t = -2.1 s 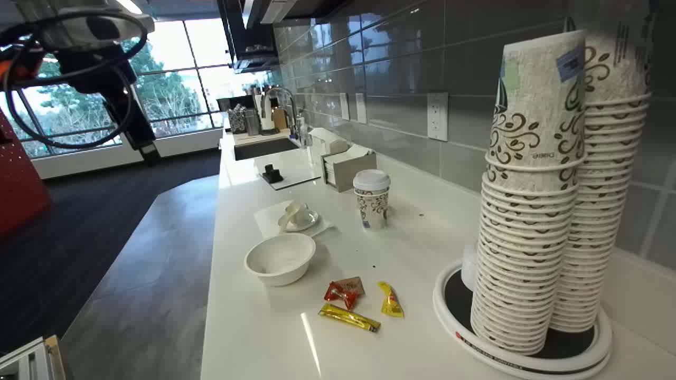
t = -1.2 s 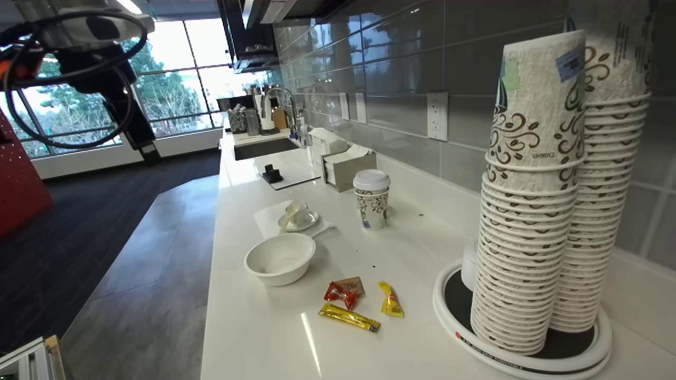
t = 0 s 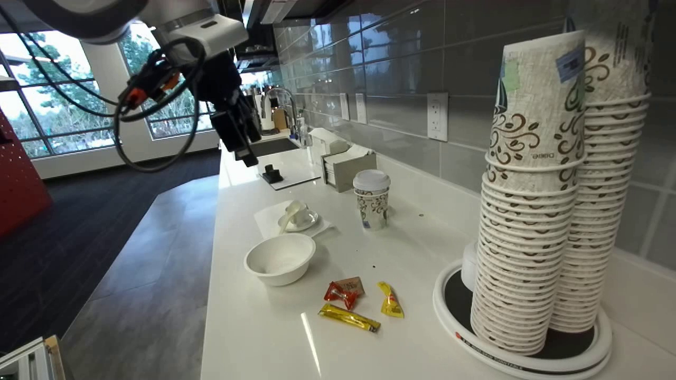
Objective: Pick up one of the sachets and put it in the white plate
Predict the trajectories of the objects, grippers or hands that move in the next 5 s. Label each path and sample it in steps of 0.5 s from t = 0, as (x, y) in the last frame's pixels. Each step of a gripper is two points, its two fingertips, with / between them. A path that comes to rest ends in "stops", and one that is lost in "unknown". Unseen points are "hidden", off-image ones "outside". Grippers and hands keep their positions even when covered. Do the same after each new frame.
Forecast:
gripper: (253, 164)/(256, 142) (315, 193)/(320, 167) (353, 226)/(357, 200) (343, 261)/(356, 237) (331, 270)/(348, 247) (344, 285)/(362, 260) (353, 314)/(370, 286) (354, 333)/(369, 301) (355, 334)/(369, 302) (353, 333)/(367, 301) (354, 332)/(363, 310)

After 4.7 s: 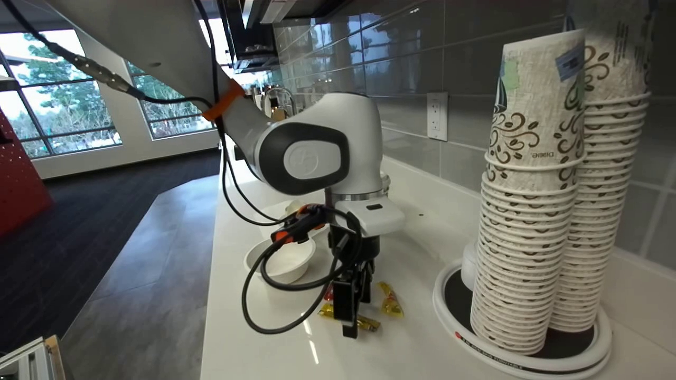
long gold sachet: (350, 318) (350, 314) (350, 310) (345, 304) (278, 280) (234, 239) (232, 239) (241, 234) (263, 234) (297, 254) (304, 258)
gripper: (352, 335)/(365, 303) (356, 328)/(362, 312) (361, 320)/(361, 319) (359, 311)/(359, 310) (290, 286)/(290, 286) (240, 244)/(240, 244) (239, 245)/(240, 244) (246, 240)/(247, 240) (265, 237)/(265, 236) (271, 243)/(277, 233) (267, 244)/(285, 216)

